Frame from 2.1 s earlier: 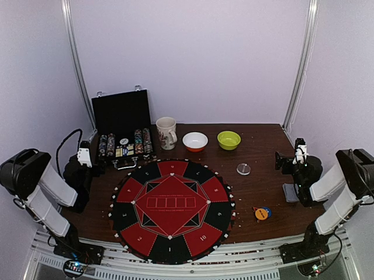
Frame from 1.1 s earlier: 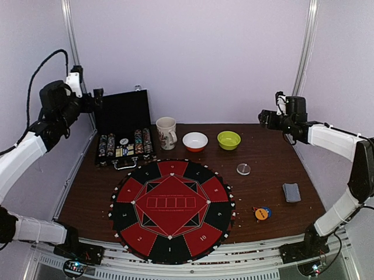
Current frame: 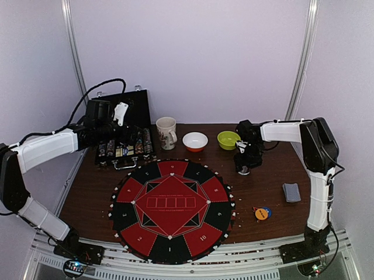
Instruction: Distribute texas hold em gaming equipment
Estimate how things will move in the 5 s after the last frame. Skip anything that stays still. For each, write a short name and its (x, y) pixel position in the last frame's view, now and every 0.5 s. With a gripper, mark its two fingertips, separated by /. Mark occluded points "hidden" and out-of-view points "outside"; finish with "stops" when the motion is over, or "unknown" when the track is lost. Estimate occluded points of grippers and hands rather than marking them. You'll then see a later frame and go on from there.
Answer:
clear round dealer button: (244, 169) (231, 168) (209, 167) (206, 170) stops
left gripper: (136, 140)/(138, 130) (135, 141)/(138, 131) (135, 142)/(137, 132) (134, 142)/(136, 133) (134, 143)/(136, 133) (134, 143)/(136, 133) (135, 143)/(138, 134) (138, 144)/(142, 134) (141, 145)/(146, 135) (143, 146)/(148, 136) (147, 149)/(153, 138)
right gripper: (238, 171)/(250, 168) (226, 169)/(236, 167) (204, 168)/(214, 167) (203, 170)/(212, 171) (207, 168)/(216, 172) (211, 166)/(219, 174) (257, 196)/(256, 182) (261, 210)/(270, 210) (260, 210)/(270, 215) (257, 210)/(267, 216) (258, 206)/(265, 211)

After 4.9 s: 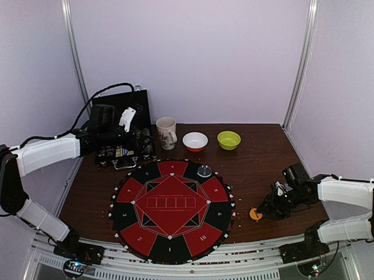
orange big blind button: (256, 214) (256, 214) (256, 214) (256, 214) (256, 214) (258, 213) (257, 214) (257, 215) (247, 200) (224, 164) (204, 137)
left gripper: (147, 149)/(153, 138) (147, 149)/(153, 139) (147, 150)/(153, 139) (147, 150)/(153, 139) (147, 150)/(153, 139) (147, 150)/(153, 139) (147, 150)/(153, 139) (147, 150)/(153, 139) (154, 148)/(160, 139) (174, 144)/(177, 139) (191, 138)/(191, 135)
right gripper: (257, 211)/(264, 217) (261, 195)/(269, 197) (259, 197)/(268, 196) (251, 212)/(263, 208) (246, 213)/(261, 211) (249, 216)/(262, 212) (251, 217)/(261, 212) (252, 218)/(261, 213) (242, 203)/(250, 199) (219, 169)/(226, 166) (198, 144)/(204, 141)

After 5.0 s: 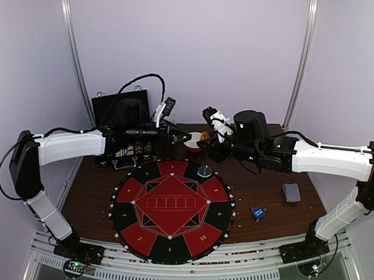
orange big blind button: (205, 137) (198, 143) (196, 149) (189, 155) (149, 180) (123, 202) (115, 204) (110, 206) (108, 209) stops
left gripper: (191, 138)/(191, 135) (196, 138)/(194, 133) (195, 146)/(195, 141) (188, 155)/(188, 152) (148, 180)/(147, 177) (121, 202)/(121, 198) (114, 205)/(114, 201) (109, 208)/(109, 204) (107, 211)/(109, 206) (105, 214)/(110, 208) (99, 208)/(110, 197)
right gripper: (198, 143)/(205, 141) (195, 149)/(201, 145) (193, 153)/(198, 150) (193, 155)/(200, 153) (200, 151)/(210, 164) (204, 157)/(216, 172) (209, 160)/(221, 175) (214, 158)/(226, 173) (236, 166)/(244, 182) (250, 196)/(256, 208) (249, 205)/(255, 215)

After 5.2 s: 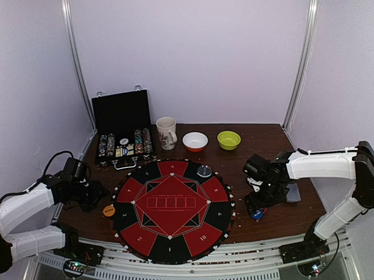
right gripper: (248, 206)/(254, 216) (249, 215)/(258, 212) (250, 215)/(258, 211) (249, 212)/(256, 208) (216, 212)/(221, 210) (212, 217)/(217, 216) (210, 217)/(216, 218) (211, 217)/(217, 219) (214, 217)/(221, 217) (221, 224)/(227, 224) (222, 228)/(228, 228)

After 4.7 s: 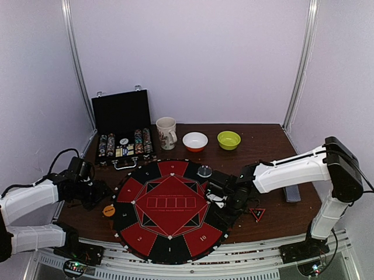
left gripper: (99, 204)/(113, 192) (99, 204)/(112, 192) (99, 203)/(112, 191) (99, 200)/(113, 189) (102, 187)/(113, 176) (113, 154)/(112, 139) (122, 143)/(122, 128) (123, 137)/(124, 124) (113, 140)/(117, 130) (99, 149)/(104, 144) (99, 151)/(103, 145)
right gripper: (222, 225)/(228, 225) (222, 231)/(228, 230) (217, 237)/(224, 236) (209, 239)/(221, 240) (221, 205)/(232, 213) (270, 151)/(273, 167) (281, 148)/(283, 164) (281, 135)/(282, 151) (271, 115)/(269, 130) (255, 107)/(253, 121) (250, 109)/(248, 123)

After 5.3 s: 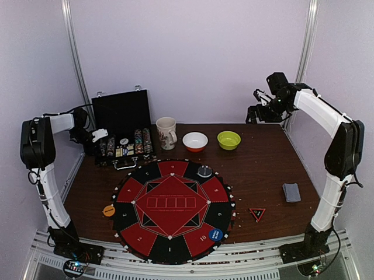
blue and white poker chips: (103, 139) (103, 139) (103, 139) (120, 131) (148, 118) (164, 124) (167, 129) (169, 133) (169, 136) (195, 157) (221, 208)
left gripper: (99, 150)/(103, 145) (100, 150)/(103, 145) (101, 149)/(103, 144) (117, 140)/(119, 135) (146, 124)/(145, 119) (161, 129)/(161, 124) (165, 133)/(164, 128) (167, 137)/(166, 132) (167, 140)/(166, 135) (169, 142)/(166, 125) (168, 146)/(162, 129)
right gripper: (249, 109)/(247, 123) (248, 111)/(245, 125) (246, 112)/(245, 126) (230, 115)/(234, 127) (202, 122)/(215, 128) (177, 132)/(189, 136) (172, 136)/(182, 139) (171, 134)/(175, 137) (172, 136)/(174, 139) (198, 155)/(199, 160) (223, 205)/(224, 211)

